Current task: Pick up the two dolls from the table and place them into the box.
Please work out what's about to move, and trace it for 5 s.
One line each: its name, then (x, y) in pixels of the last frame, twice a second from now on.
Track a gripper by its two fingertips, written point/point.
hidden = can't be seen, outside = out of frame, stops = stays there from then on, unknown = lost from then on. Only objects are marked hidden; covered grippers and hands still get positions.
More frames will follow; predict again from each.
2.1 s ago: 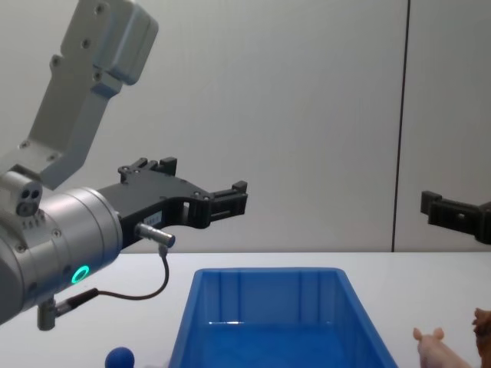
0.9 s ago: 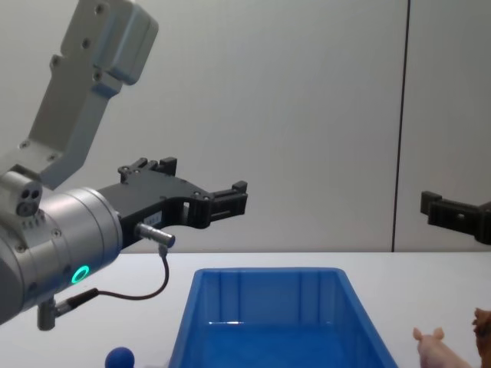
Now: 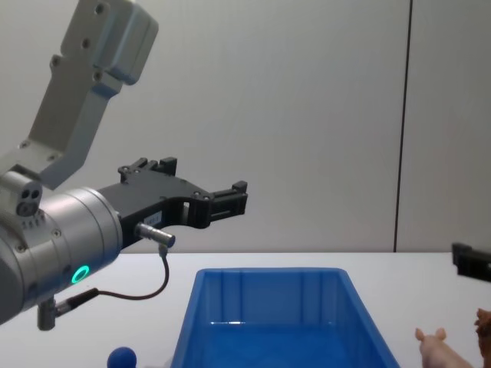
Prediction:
brown toy lion: (485, 341) (485, 341) (485, 341) (485, 341) (470, 305) (454, 269) (364, 232) (334, 292) (304, 351) stops
robot's right gripper: (455, 256)/outside (478, 303)/outside (483, 348)/outside outside outside (449, 304)/(469, 300) (357, 265)/(376, 261) (285, 274)/(325, 263) (309, 277)/(373, 263) (382, 285)/(454, 274) (415, 332)/(489, 321)

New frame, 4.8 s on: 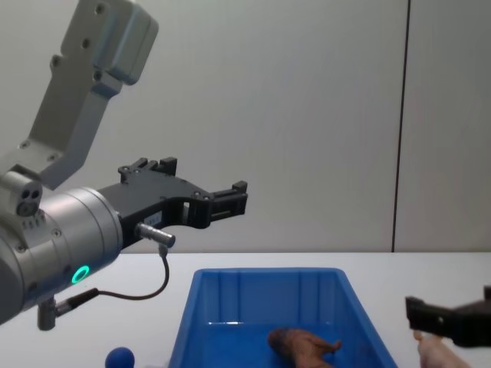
pink toy pig: (440, 356) (440, 356) (437, 356) (420, 315) (347, 329) (260, 359) hidden hidden hidden hidden hidden
robot's left gripper: (172, 168)/(237, 192) (172, 168)/(237, 192) (172, 168)/(237, 192) (172, 168)/(237, 192) (172, 168)/(237, 192) (172, 168)/(237, 192) (172, 168)/(237, 192) (172, 168)/(237, 192) (148, 182)/(214, 203) (100, 233)/(167, 252) (76, 298)/(142, 319)
robot's right gripper: (408, 309)/(482, 298) (414, 365)/(487, 352) outside (404, 348)/(429, 342) (358, 267)/(383, 261) (288, 257)/(337, 245) (317, 264)/(382, 251) (380, 267)/(451, 256) (402, 267)/(476, 256) (410, 268)/(484, 257) (412, 267)/(487, 257)

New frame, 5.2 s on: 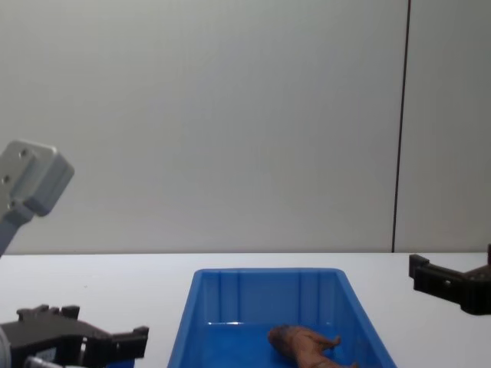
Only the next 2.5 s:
rounded blue toy: (120, 362) (120, 362) (129, 328) (139, 293) (148, 259) (234, 325)
robot's left gripper: (74, 315)/(138, 337) (87, 345)/(135, 363) (109, 358)/(127, 365) (118, 319)/(131, 325) (144, 245)/(151, 249) (209, 207)/(226, 215)

